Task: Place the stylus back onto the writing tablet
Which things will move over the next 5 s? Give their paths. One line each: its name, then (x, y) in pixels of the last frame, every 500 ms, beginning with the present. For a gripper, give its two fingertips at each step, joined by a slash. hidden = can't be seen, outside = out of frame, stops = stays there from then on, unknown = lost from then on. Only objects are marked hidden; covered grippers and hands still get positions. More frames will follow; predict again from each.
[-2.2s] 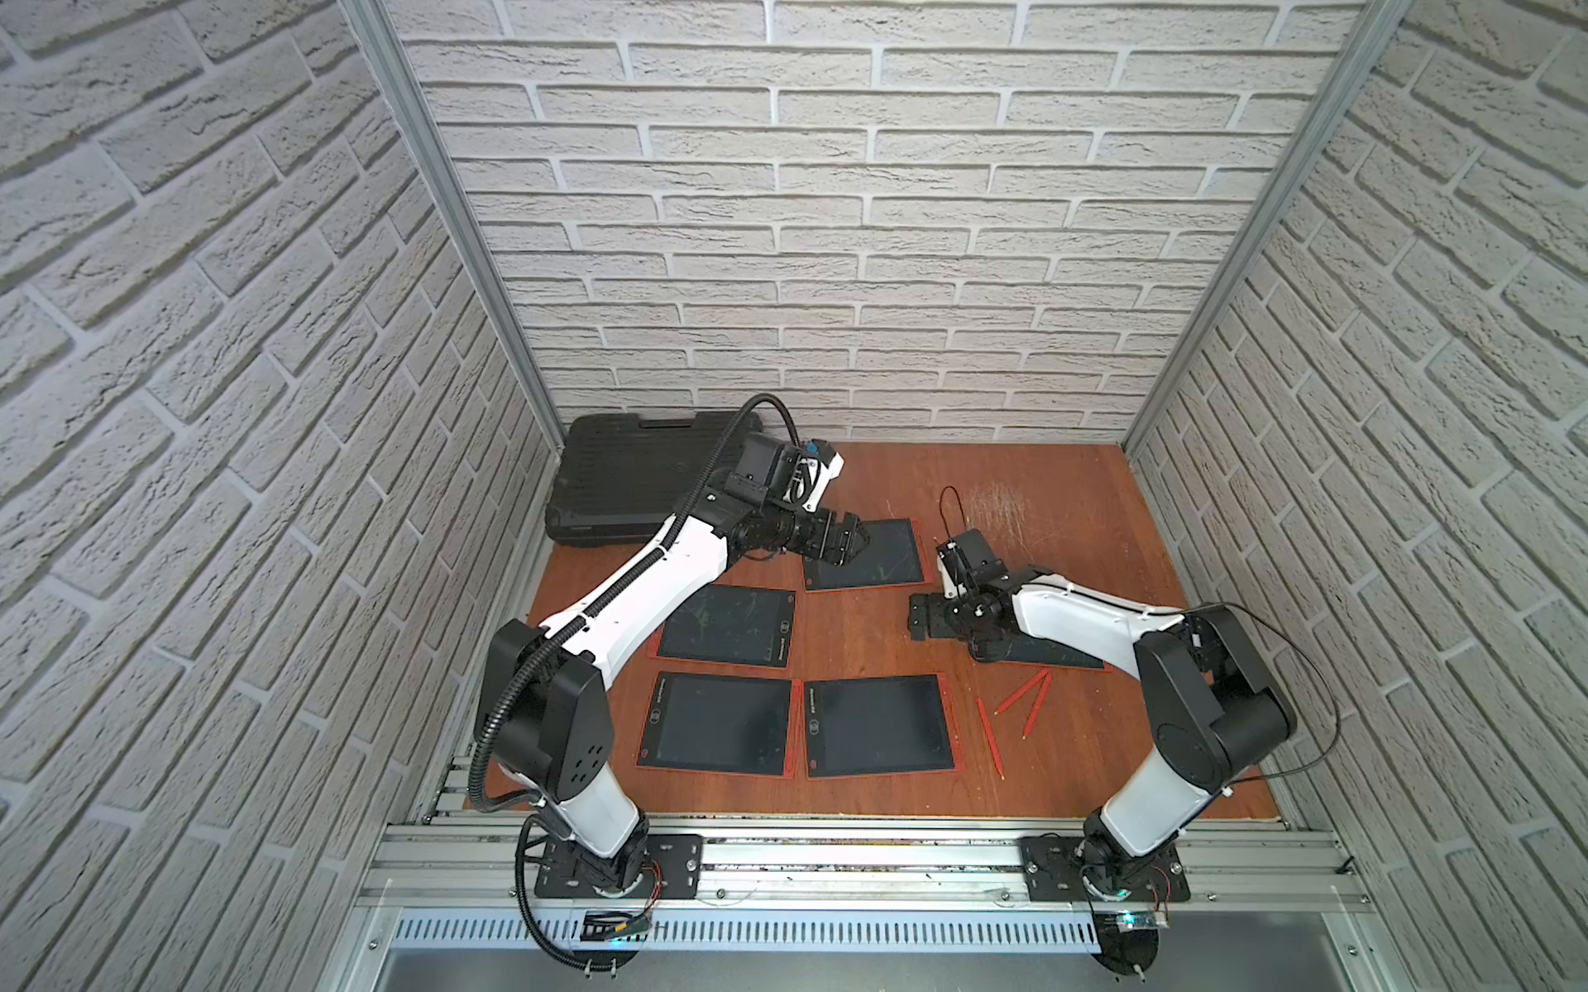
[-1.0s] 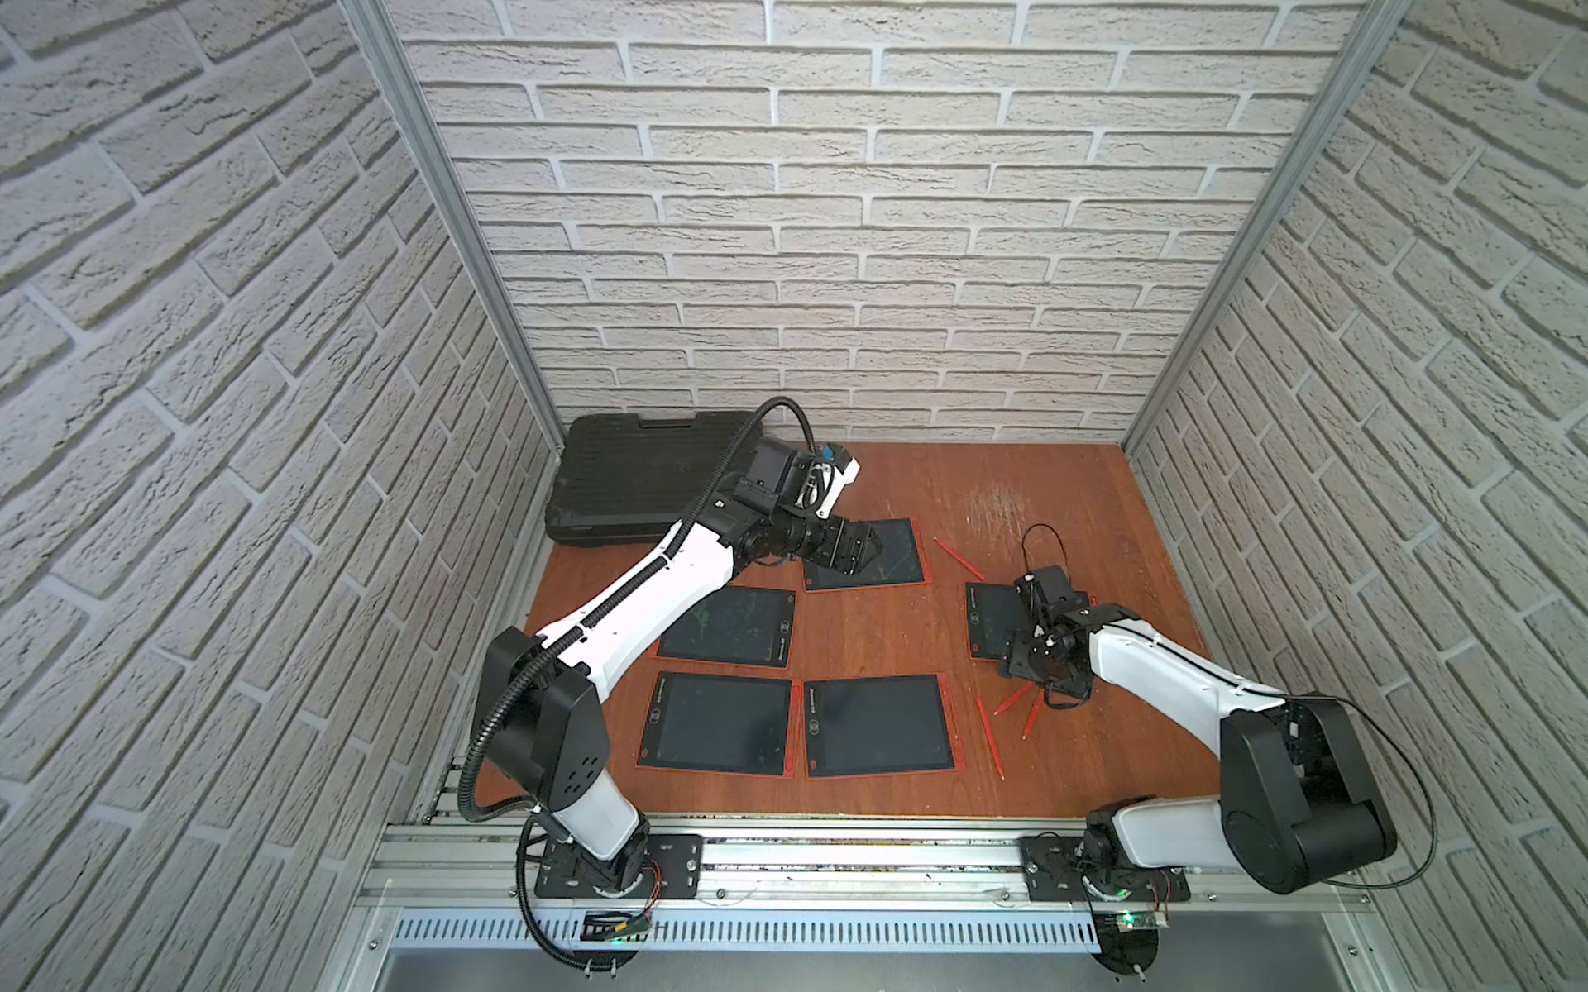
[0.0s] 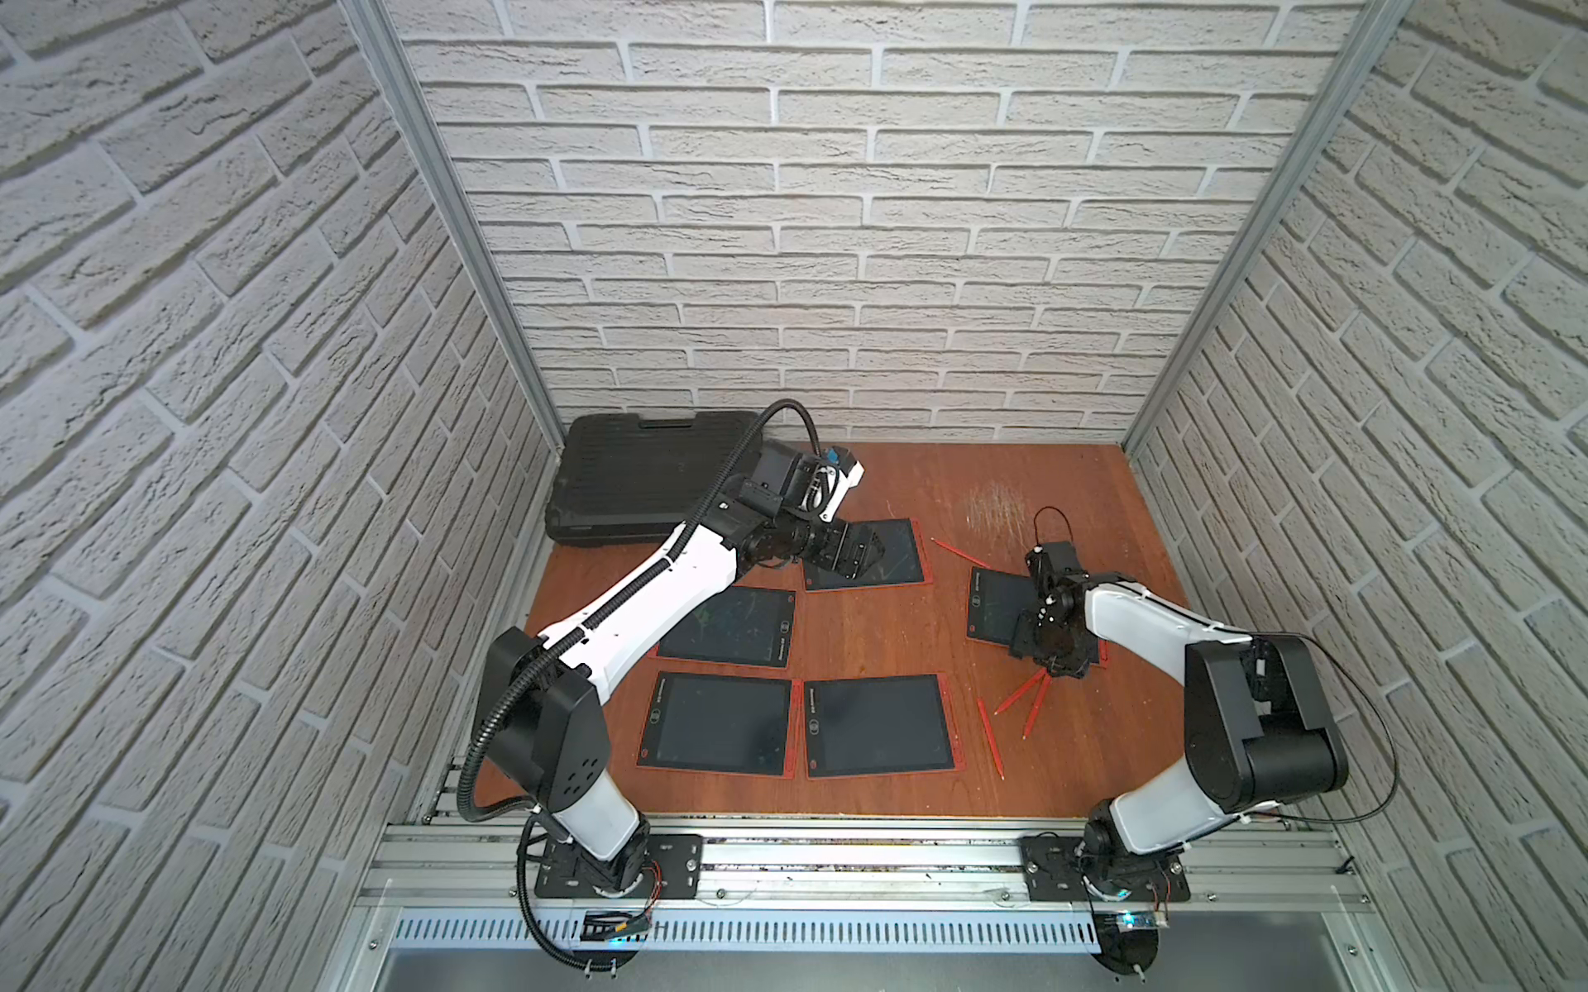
robot's right gripper: (1019, 654)/(1057, 667) (1060, 664)/(1091, 677) (1061, 638)/(1090, 652) (1037, 650)/(1070, 664) (1032, 622)/(1064, 635) (995, 586)/(1029, 594) (951, 548)/(982, 545) (957, 550)/(982, 545) (955, 546)/(978, 541) (952, 547)/(970, 542) (952, 536)/(961, 534)

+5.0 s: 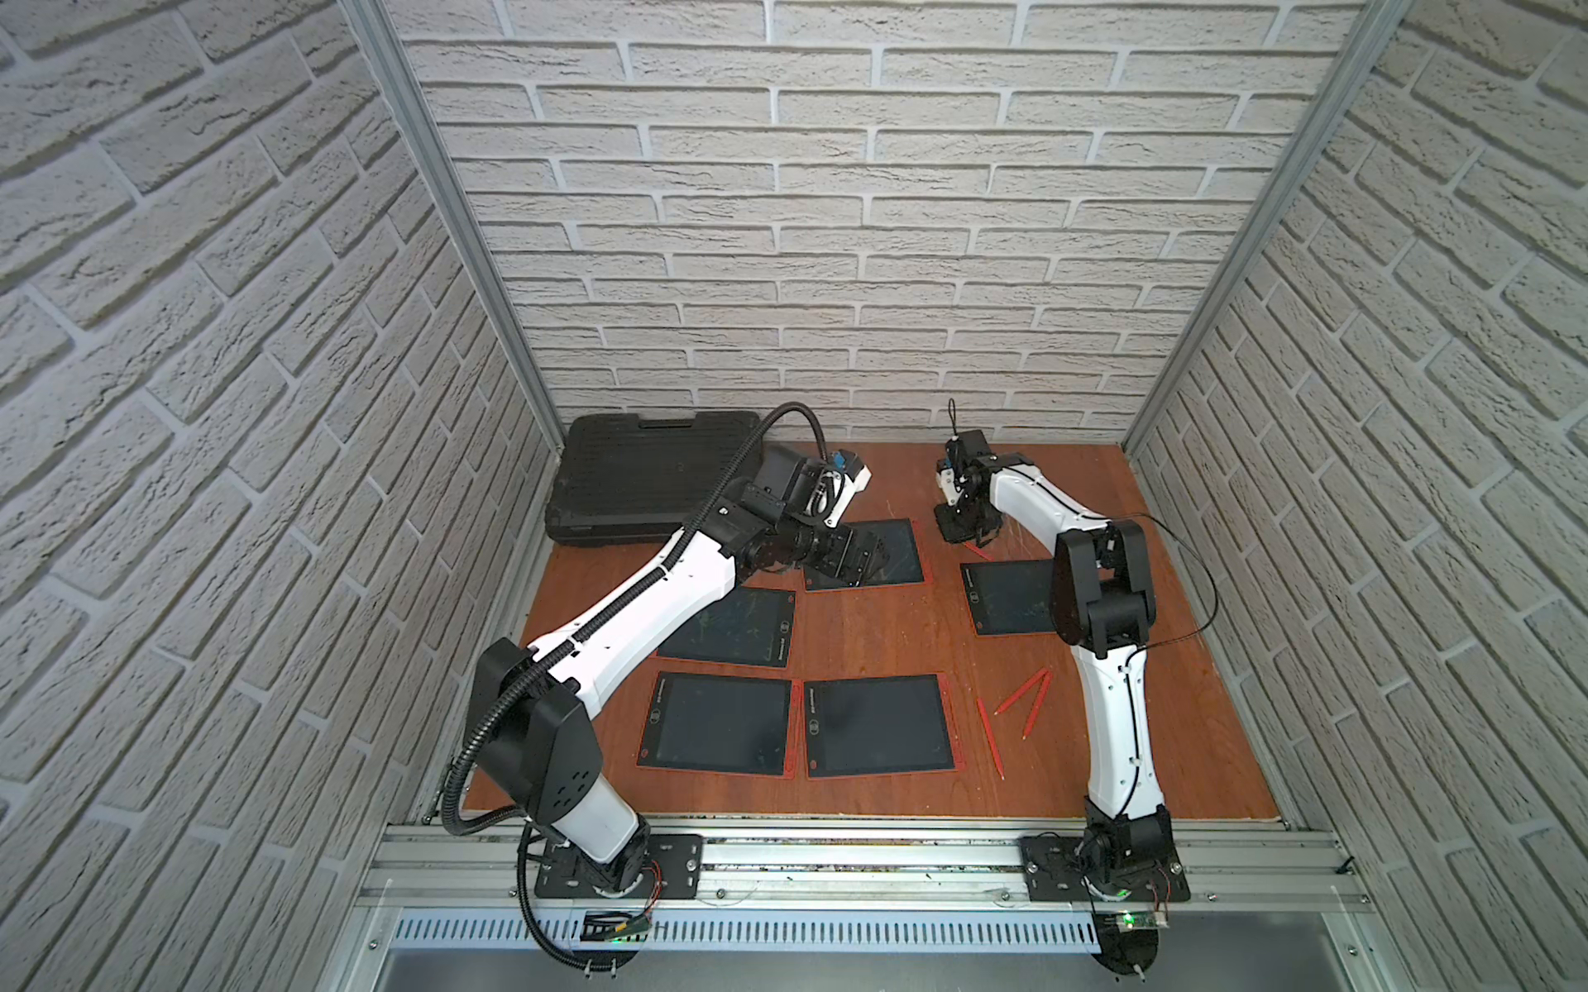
robot's right gripper: (952, 536)/(961, 534) (951, 535)/(956, 534) (945, 536)/(954, 535) (957, 542)/(966, 540) (956, 541)/(960, 541) (954, 542)/(955, 542) (941, 545)/(942, 545) (928, 549)/(929, 549) (927, 546)/(928, 546) stops

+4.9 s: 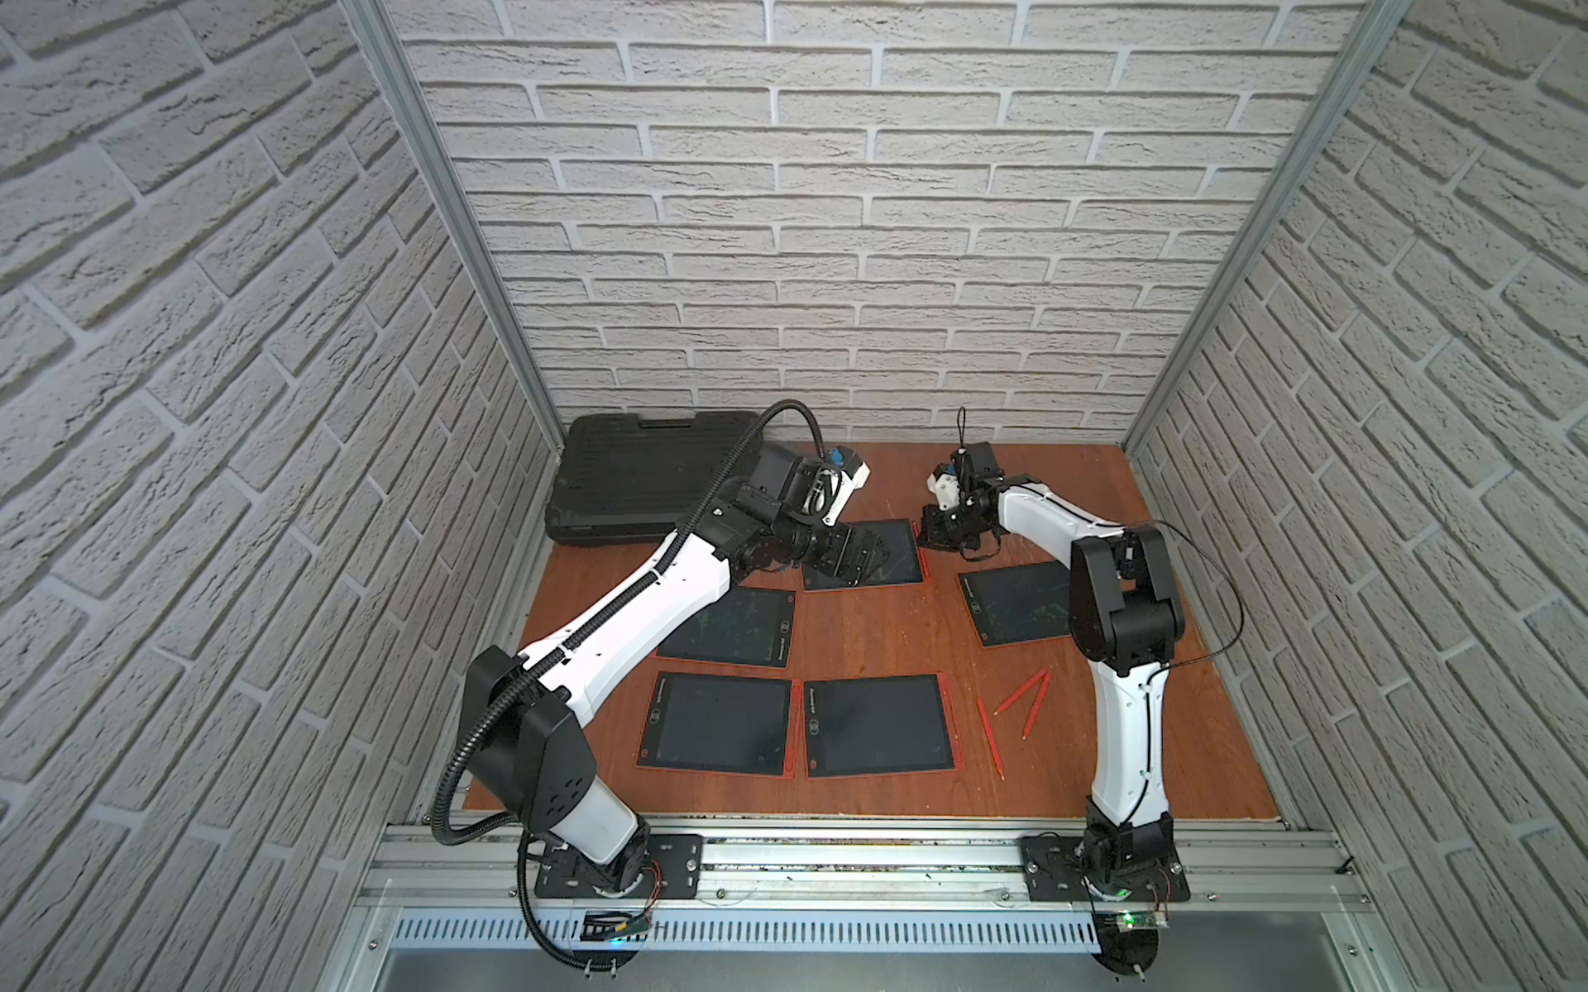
robot's left gripper: (838, 533)/(888, 558) (838, 533)/(888, 558) (838, 533)/(888, 558) (838, 533)/(888, 558) (838, 533)/(888, 558) (843, 536)/(893, 562) (852, 545)/(900, 575) (855, 566)/(902, 603) (841, 563)/(891, 596) (792, 549)/(849, 560) (788, 557)/(843, 553)
robot's right gripper: (917, 542)/(922, 542) (919, 541)/(920, 541) (916, 539)/(917, 539) (919, 545)/(920, 545) (919, 547)/(919, 546) (922, 554)/(927, 554) (945, 602)/(956, 601) (960, 649)/(973, 648) (934, 624)/(951, 624) (907, 592)/(925, 593) (909, 612)/(928, 613)

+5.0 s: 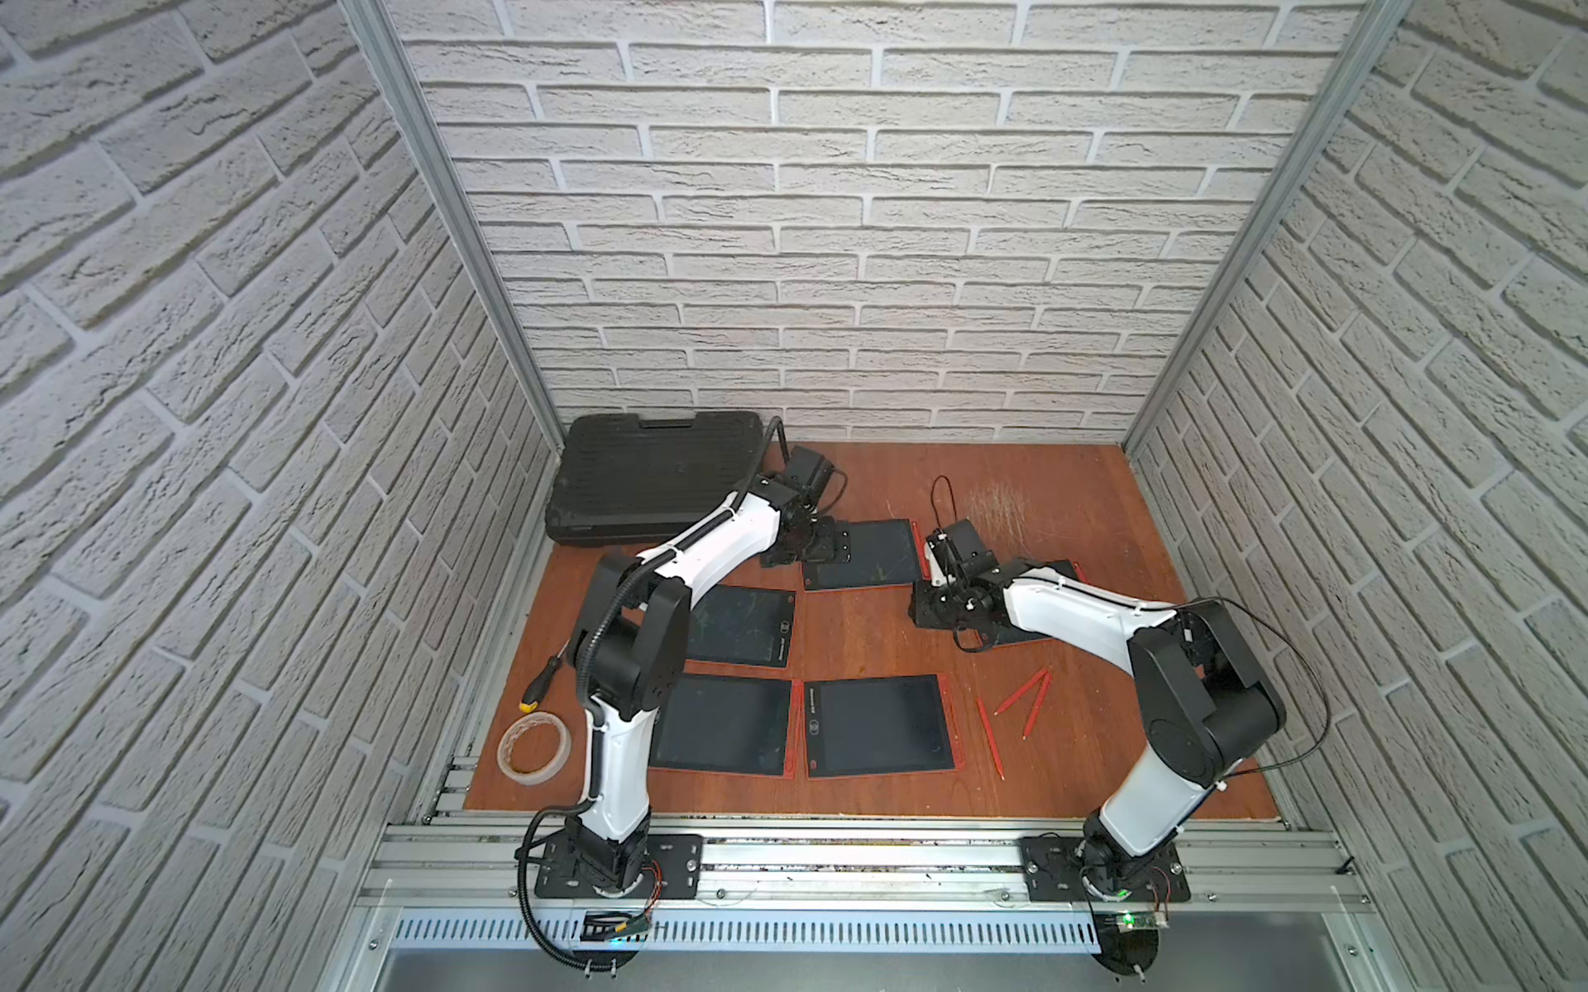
red stylus: (921, 548) (921, 548) (921, 548) (938, 545) (956, 541) stops
black writing tablet: (863, 553) (863, 553) (865, 553) (882, 550) (901, 546) stops
robot's left gripper: (788, 557)/(843, 553) (785, 564)/(838, 559) (797, 569)/(848, 559) (825, 562)/(873, 546) (842, 559)/(889, 541) stops
robot's right gripper: (908, 611)/(926, 613) (927, 610)/(946, 612) (952, 611)/(971, 614) (972, 615)/(991, 619) (981, 620)/(1000, 624) (995, 581)/(1014, 585) (987, 546)/(1007, 550) (981, 553)/(999, 559) (981, 555)/(997, 562) (981, 559)/(997, 566) (998, 556)/(1016, 563)

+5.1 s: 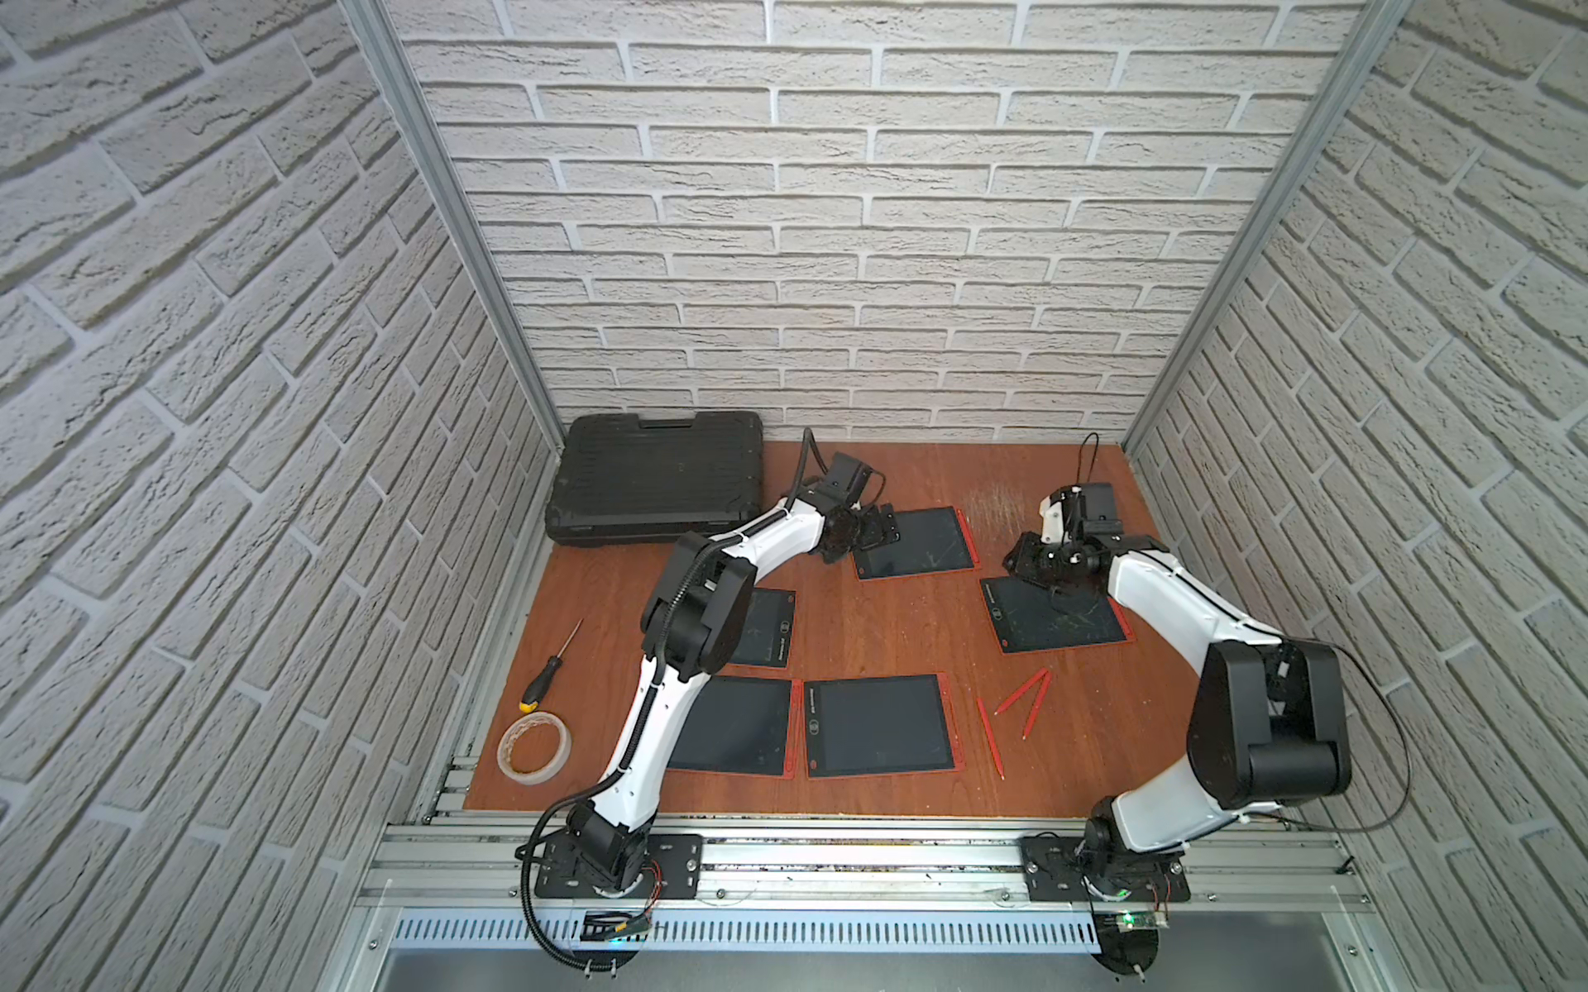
red stylus: (968, 536) (1000, 528) hidden hidden hidden hidden hidden hidden hidden hidden (1054, 514)
black writing tablet: (913, 543) (945, 536) (955, 536) (958, 536) (960, 536) (960, 536) (980, 531) (990, 529) stops
robot's left gripper: (854, 552)/(900, 536) (888, 546)/(931, 527) (865, 553)/(906, 534) (802, 510)/(850, 506) (818, 531)/(865, 541) (816, 525)/(865, 536) (816, 525)/(865, 536) (824, 529)/(872, 542) (836, 533)/(885, 549) (845, 537)/(894, 555) (849, 539)/(898, 558)
robot's right gripper: (1005, 561)/(1023, 569) (1007, 569)/(1026, 577) (966, 572)/(985, 578) (888, 551)/(911, 555) (863, 543)/(888, 547) (864, 545)/(893, 548) (894, 543)/(925, 545) (913, 550)/(950, 552) (967, 573)/(1014, 582) (1019, 620)/(1074, 650) (1020, 615)/(1067, 652)

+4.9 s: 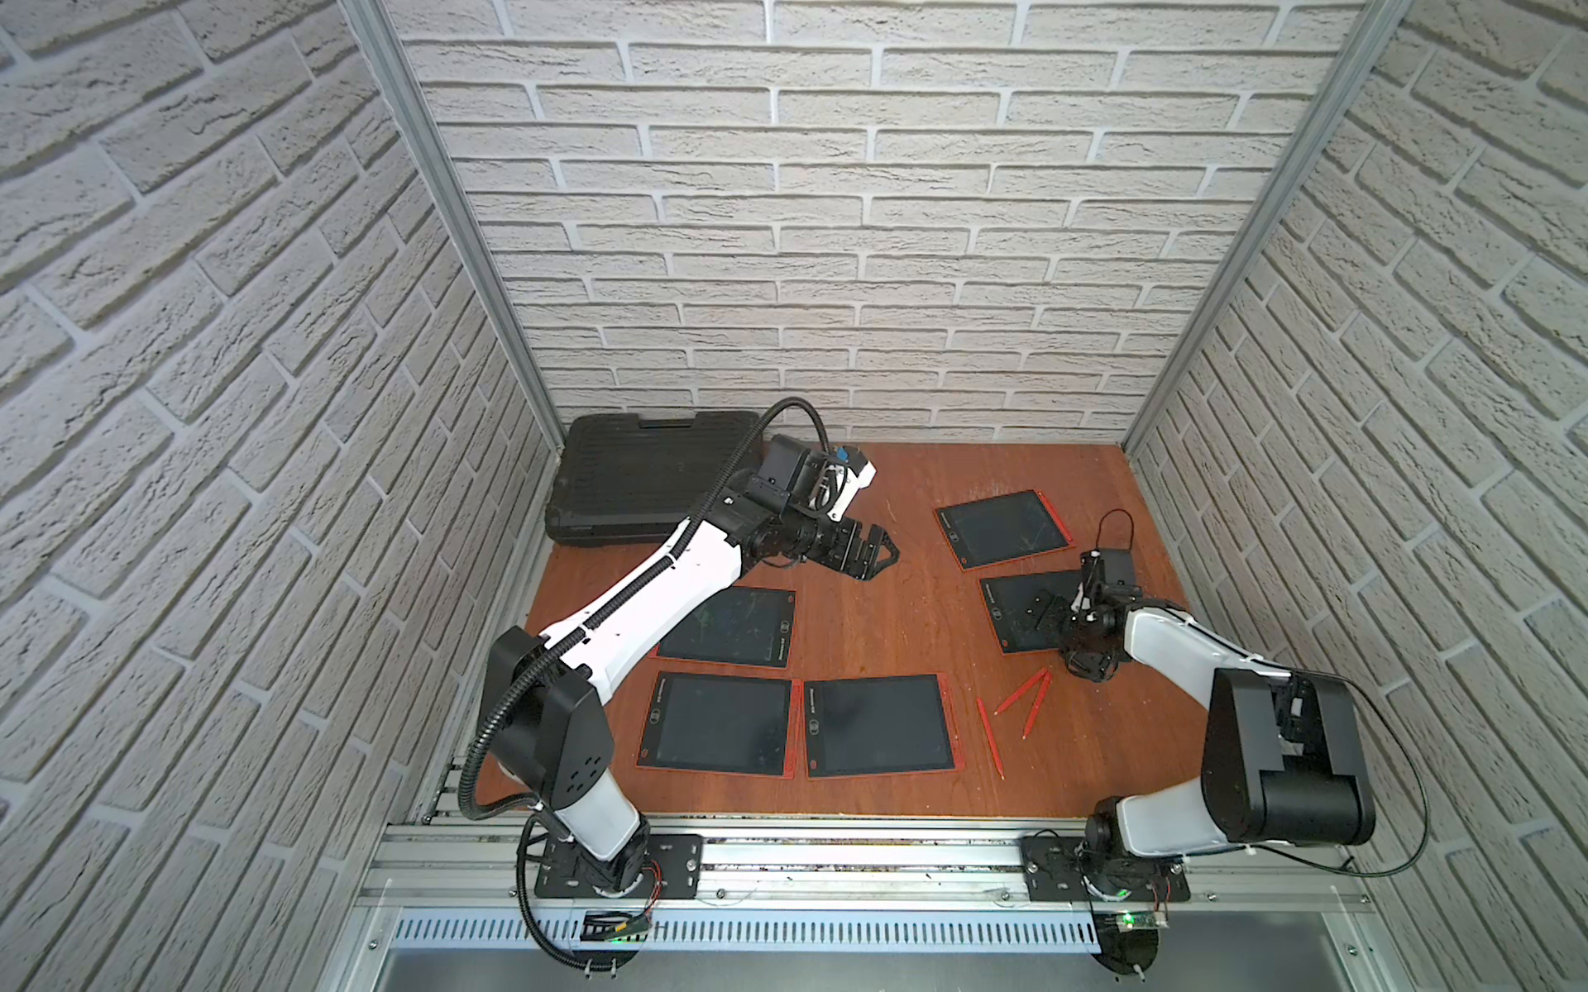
black writing tablet: (1000, 526) (995, 512) (990, 499) stops
black writing tablet: (1052, 608) (1038, 586) (1023, 564) stops
black writing tablet: (878, 724) (878, 724) (878, 724) (878, 724) (878, 724) (878, 724) (878, 719) (868, 690) (871, 657) stops
robot's right gripper: (1020, 621)/(1068, 657) (1013, 590)/(1056, 624) (982, 570)/(1023, 599) (960, 615)/(995, 626) (963, 663)/(984, 663) (947, 698)/(964, 695) (951, 700)/(957, 699) (931, 660)/(932, 660) (937, 634)/(939, 634) (946, 640)/(956, 639) (986, 700)/(995, 700)

